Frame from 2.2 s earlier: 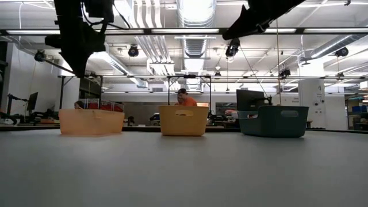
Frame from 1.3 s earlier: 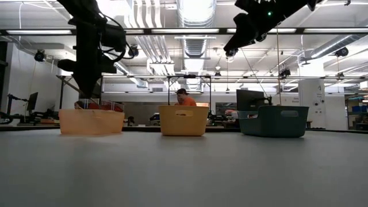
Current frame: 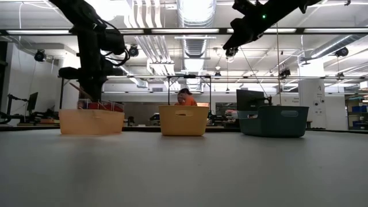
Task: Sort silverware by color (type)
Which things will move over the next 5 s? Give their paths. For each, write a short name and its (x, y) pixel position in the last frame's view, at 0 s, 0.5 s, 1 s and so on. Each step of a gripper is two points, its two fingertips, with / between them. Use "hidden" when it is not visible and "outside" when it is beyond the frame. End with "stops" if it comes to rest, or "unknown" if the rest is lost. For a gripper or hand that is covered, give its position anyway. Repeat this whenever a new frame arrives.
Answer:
slim metal utensil: (91, 99) (91, 107) (90, 109) (87, 112) (86, 112) (87, 114) stops
robot's left gripper: (95, 101)/(95, 101) (95, 109)/(95, 109) (94, 110)/(94, 110) (89, 114)/(89, 114) (88, 115)/(88, 115) (88, 115)/(89, 115) (88, 115)/(90, 115) (100, 100)/(101, 100) (98, 92)/(99, 92) (97, 99)/(100, 99) (96, 108)/(100, 108)
robot's right gripper: (223, 49)/(224, 49) (224, 51)/(225, 51) (224, 51)/(225, 51) (224, 51)/(225, 51) (224, 51)/(225, 51) (224, 51)/(225, 51) (224, 51)/(225, 51) (224, 52)/(225, 51) (226, 56)/(227, 56) stops

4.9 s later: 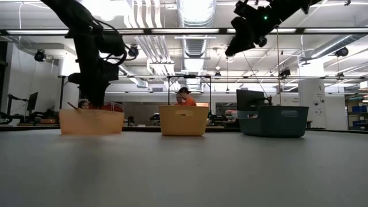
slim metal utensil: hidden hidden hidden hidden hidden (95, 109) (95, 103) (88, 99) (85, 101) (84, 105) (86, 114)
robot's left gripper: (96, 106)/(100, 106) (93, 114)/(97, 114) (93, 116)/(96, 116) (92, 119)/(94, 120) (93, 119)/(93, 119) (94, 111)/(94, 111) (87, 106)/(87, 106) (79, 97)/(79, 97) (78, 99)/(78, 99) (76, 104)/(77, 104) (78, 109)/(79, 110)
robot's right gripper: (225, 55)/(227, 55) (228, 59)/(230, 59) (229, 59)/(230, 60) (229, 60)/(231, 60) stops

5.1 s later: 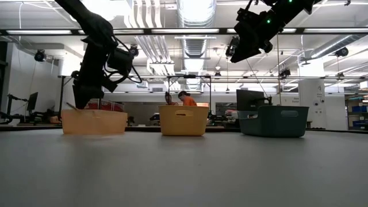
robot's left gripper: (78, 110)/(79, 110) (79, 106)/(80, 107) (91, 101)/(92, 101) (94, 101)/(97, 102) (95, 101)/(100, 102) (97, 103)/(102, 104) (98, 110)/(103, 111) (97, 114)/(103, 114) (95, 118)/(100, 118) (97, 117)/(98, 118) (101, 113)/(101, 114)
robot's right gripper: (231, 62)/(233, 63) (231, 62)/(233, 63) (231, 62)/(233, 63) (234, 67)/(236, 67) (237, 72)/(238, 72) stops

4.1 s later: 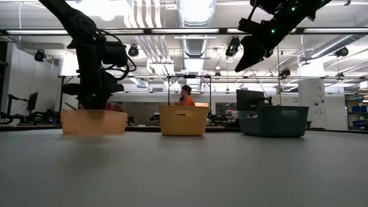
translucent orange bin: (94, 122) (96, 122) (99, 122) (101, 122) (101, 122) (101, 122) (101, 122) (101, 122) (101, 122) (101, 122) (104, 122)
slim metal utensil: hidden hidden hidden (93, 101) (97, 94) hidden hidden hidden hidden hidden hidden
robot's left gripper: (95, 118)/(100, 118) (97, 117)/(98, 117) (101, 112)/(101, 112) (93, 100)/(93, 100) (98, 91)/(98, 91) (101, 85)/(101, 85) (105, 99)/(106, 98) (101, 101)/(102, 101) (98, 110)/(98, 110) (96, 116)/(97, 117) (96, 117)/(96, 117)

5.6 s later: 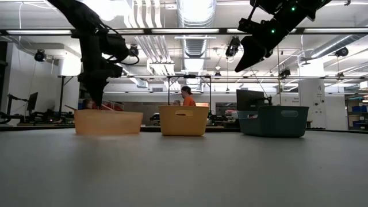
slim metal utensil: (103, 106) (95, 104) hidden hidden hidden hidden hidden hidden hidden hidden hidden
robot's left gripper: (98, 105)/(98, 105) (89, 101)/(89, 101) (90, 107)/(90, 108) (90, 109)/(90, 110) (119, 106)/(119, 106) (124, 108)/(123, 109) (118, 113)/(119, 115) (117, 117)/(118, 119) stops

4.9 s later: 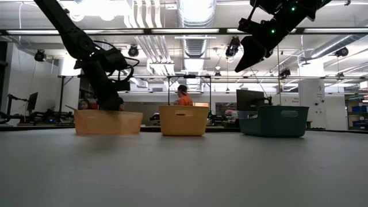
slim metal utensil: hidden hidden hidden hidden hidden (113, 104) (107, 89) (95, 90) hidden hidden hidden
robot's left gripper: (117, 119)/(119, 120) (118, 119)/(119, 121) (115, 123)/(116, 124) (117, 121)/(117, 121) (119, 113)/(119, 113) (119, 98)/(119, 98) (113, 86)/(113, 86) (109, 92)/(109, 92) (110, 111)/(110, 111) (114, 116)/(114, 116) (117, 118)/(117, 118)

